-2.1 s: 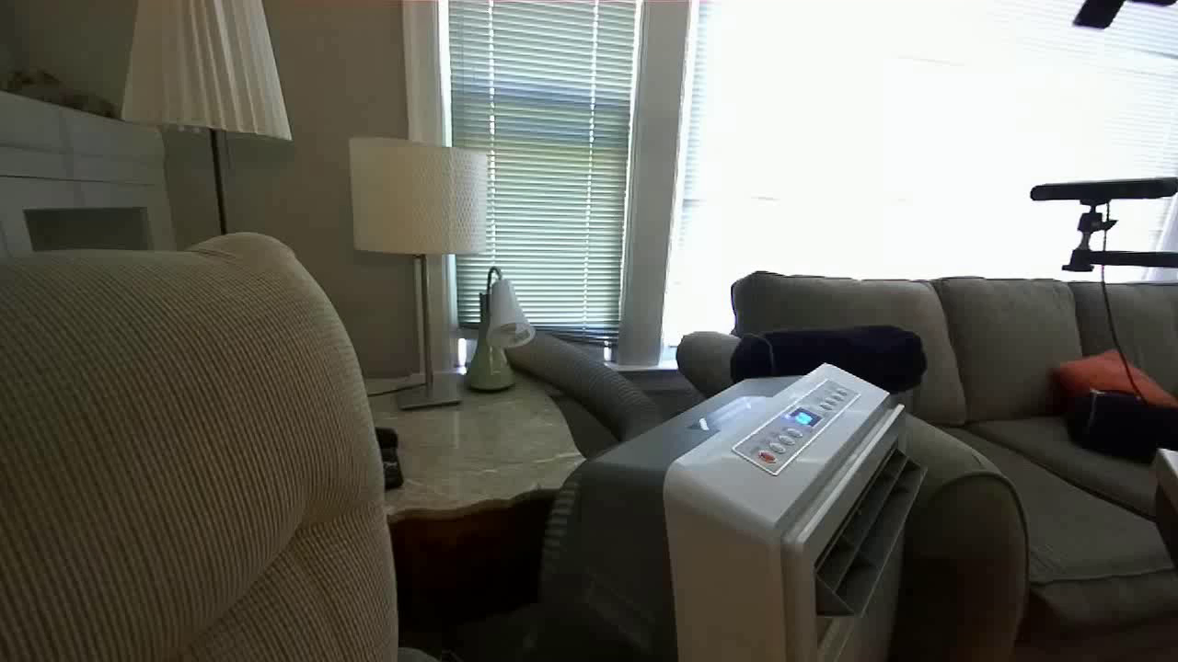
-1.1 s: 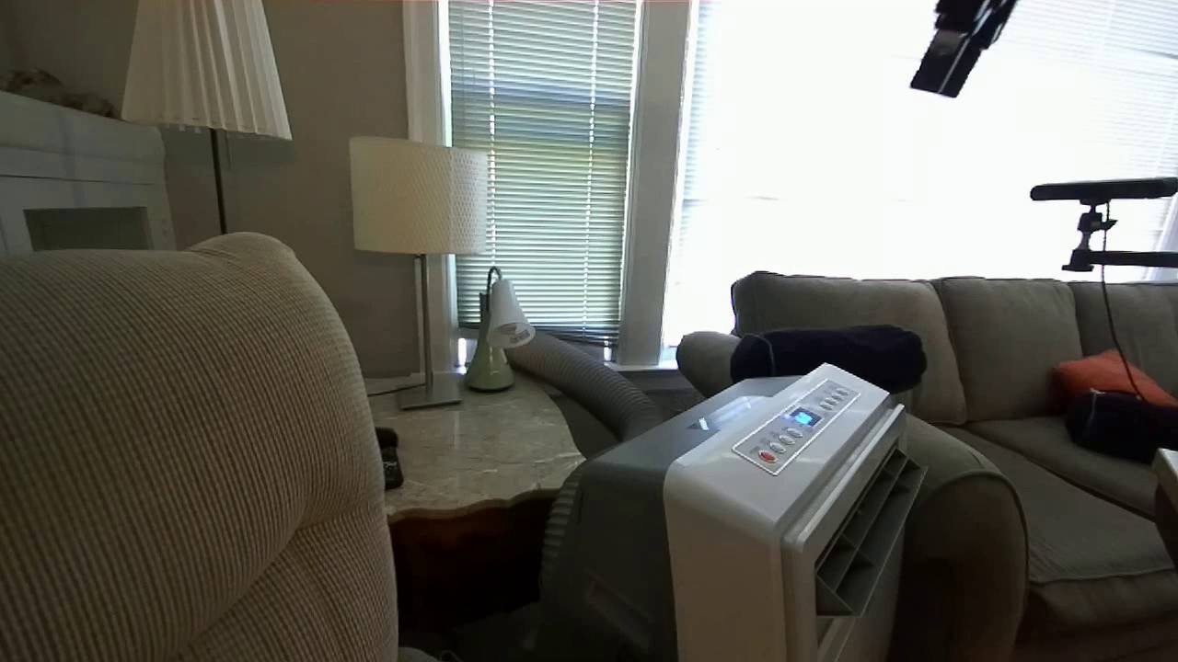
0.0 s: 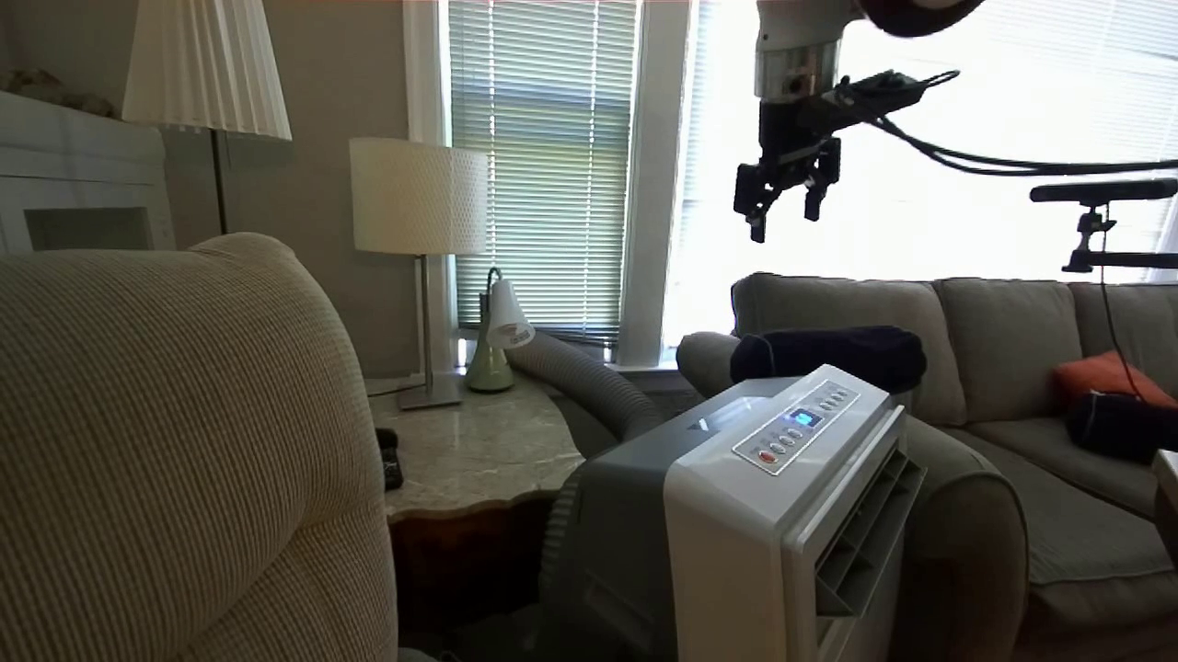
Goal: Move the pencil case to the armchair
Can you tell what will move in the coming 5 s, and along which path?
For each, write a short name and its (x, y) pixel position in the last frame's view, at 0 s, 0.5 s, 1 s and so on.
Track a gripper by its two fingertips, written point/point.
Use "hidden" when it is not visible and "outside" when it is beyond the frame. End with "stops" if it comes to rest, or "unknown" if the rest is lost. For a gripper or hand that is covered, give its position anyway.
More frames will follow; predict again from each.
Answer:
gripper: (809, 219)/(759, 240) (789, 238)/(746, 262) (789, 254)/(750, 281) (789, 258)/(752, 285) (790, 282)/(757, 307) (776, 299)/(742, 321) (769, 309)/(736, 334) (762, 313)/(728, 337) (766, 314)/(733, 339) (771, 318)/(744, 341) (777, 319)/(752, 344)

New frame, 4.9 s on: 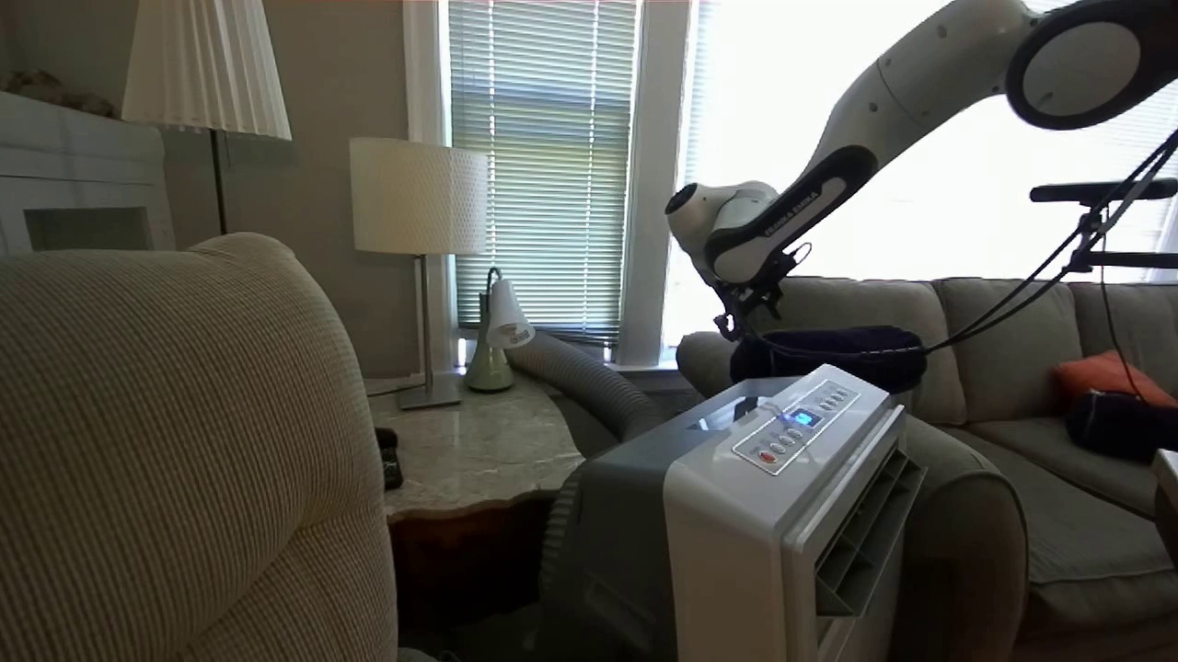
dark navy cylindrical case with teal piping: (828, 360) (828, 360) (828, 360) (828, 357) (827, 349) (819, 332) (793, 303) (760, 268) (781, 228) (818, 199) (852, 183)
gripper: (778, 317)/(751, 342) (779, 322)/(753, 348) (773, 331)/(759, 345) (766, 336)/(765, 338) (772, 317)/(772, 319) (773, 274)/(772, 275) (763, 227)/(762, 228) (773, 172)/(772, 173) (796, 118)/(794, 118) (825, 75)/(823, 76) (878, 29)/(877, 30)

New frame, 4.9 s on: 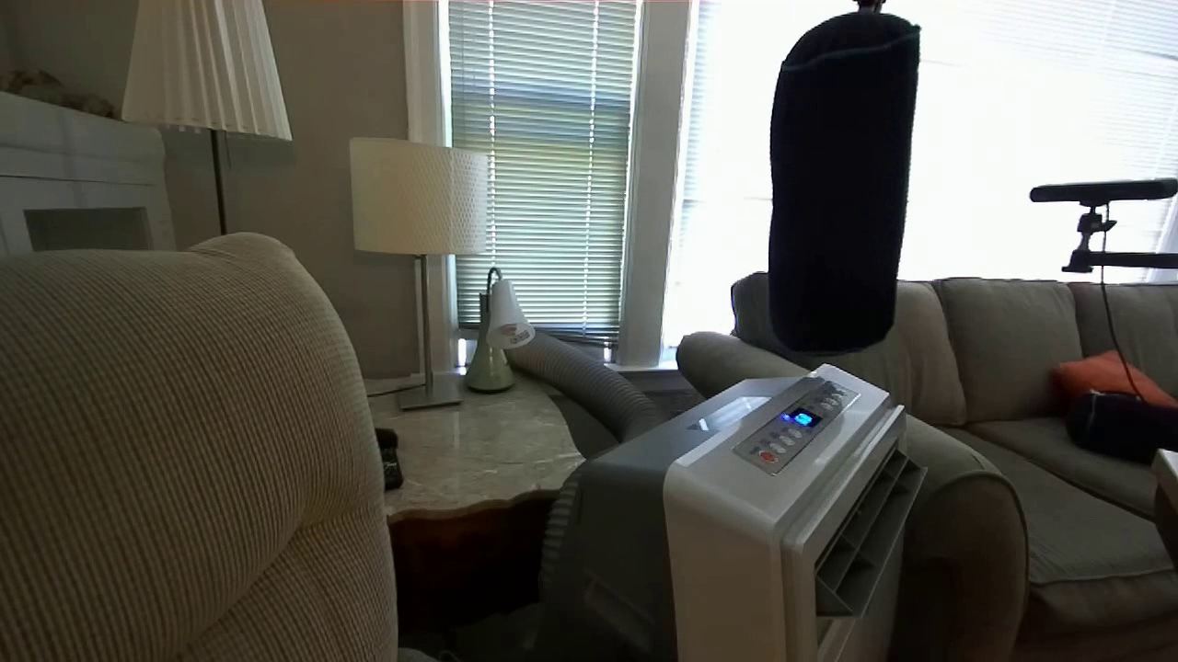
dark navy cylindrical case with teal piping: (839, 184) (886, 181) (896, 188) (896, 182) (889, 154) (854, 150) (819, 146) (787, 144) (805, 181) (808, 225) (701, 259)
gripper: (862, 39)/(861, 39) (914, 13)/(914, 14) (922, 15)/(921, 15) (918, 13)/(917, 13) outside outside outside outside outside outside outside

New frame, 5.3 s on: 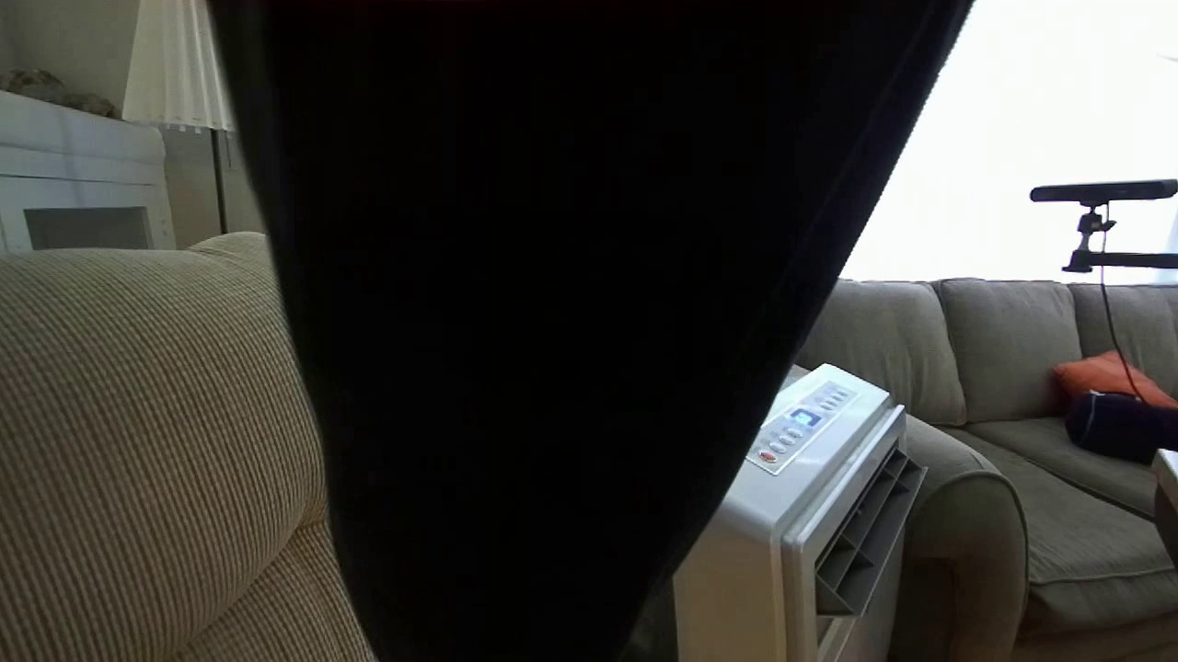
dark navy cylindrical case with teal piping: (561, 269) (478, 359) (419, 482) (402, 538) (339, 601) (328, 624) (317, 647) (314, 654) hidden hidden hidden
gripper: outside outside (514, 32)/(511, 31) (519, 136)/(516, 137) (429, 299)/(425, 304) (375, 438)/(369, 444) (358, 523)/(352, 530) (359, 550)/(354, 557) (307, 650)/(301, 660) outside outside

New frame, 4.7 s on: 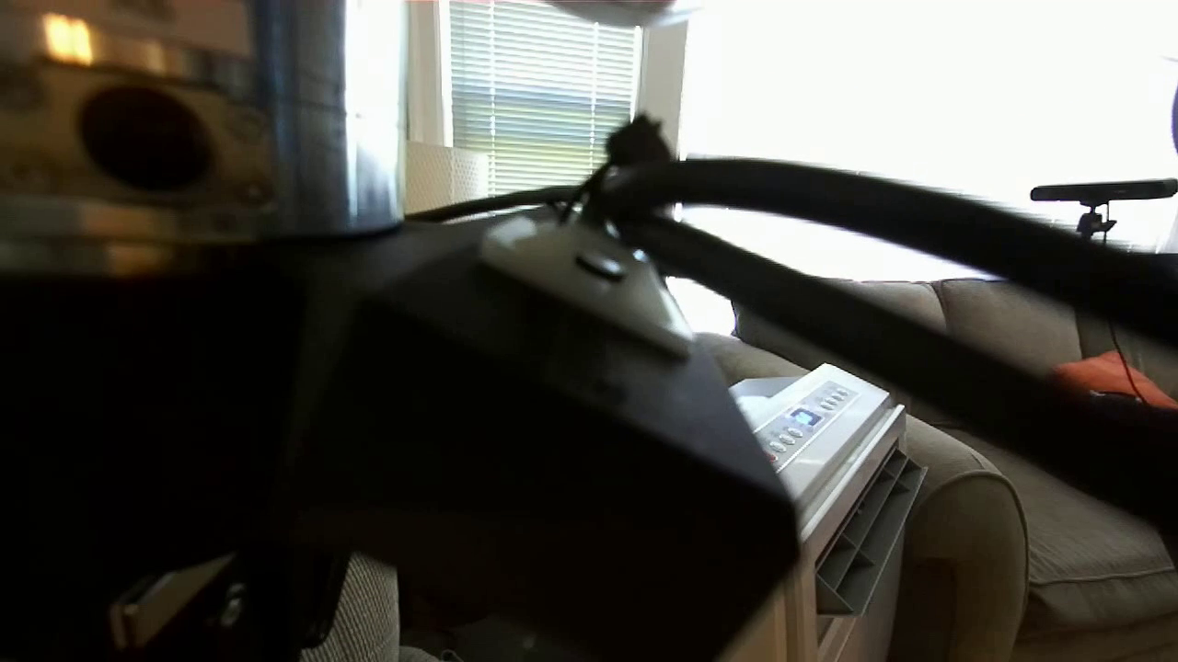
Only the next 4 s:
gripper: outside outside outside outside outside (270, 632)/outside (304, 519)/outside (379, 398)/(258, 503) (484, 284)/(377, 342)

